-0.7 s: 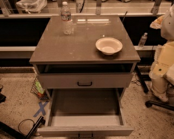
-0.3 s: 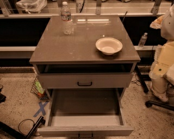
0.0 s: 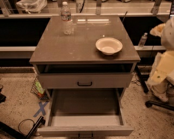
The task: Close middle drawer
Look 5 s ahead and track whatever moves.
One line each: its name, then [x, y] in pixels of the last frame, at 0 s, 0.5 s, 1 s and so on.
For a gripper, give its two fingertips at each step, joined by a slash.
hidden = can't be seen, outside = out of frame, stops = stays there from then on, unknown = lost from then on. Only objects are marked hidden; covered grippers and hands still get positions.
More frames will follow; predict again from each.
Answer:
gray drawer with black handle: [85, 112] [85, 112] [85, 112] [85, 112] [85, 112] [85, 112] [85, 112] [85, 112] [85, 111] [85, 109] [85, 103]
robot gripper: [150, 33]/[150, 82] [147, 67]/[144, 96] [145, 92]/[143, 104] [143, 105]/[142, 108] [142, 107]/[142, 109] [136, 117]/[136, 119] [131, 128]/[131, 130] [126, 135]/[126, 137] [122, 133]/[121, 135] [118, 128]/[118, 130] [114, 120]/[114, 122]

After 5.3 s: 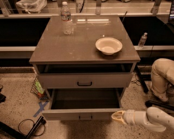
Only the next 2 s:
gray drawer with black handle: [85, 100] [85, 96] [85, 93] [85, 91] [85, 89]
robot gripper: [112, 115]/[111, 117] [110, 112]/[110, 114] [110, 108]/[110, 110] [110, 104]/[110, 106] [110, 100]/[110, 102]

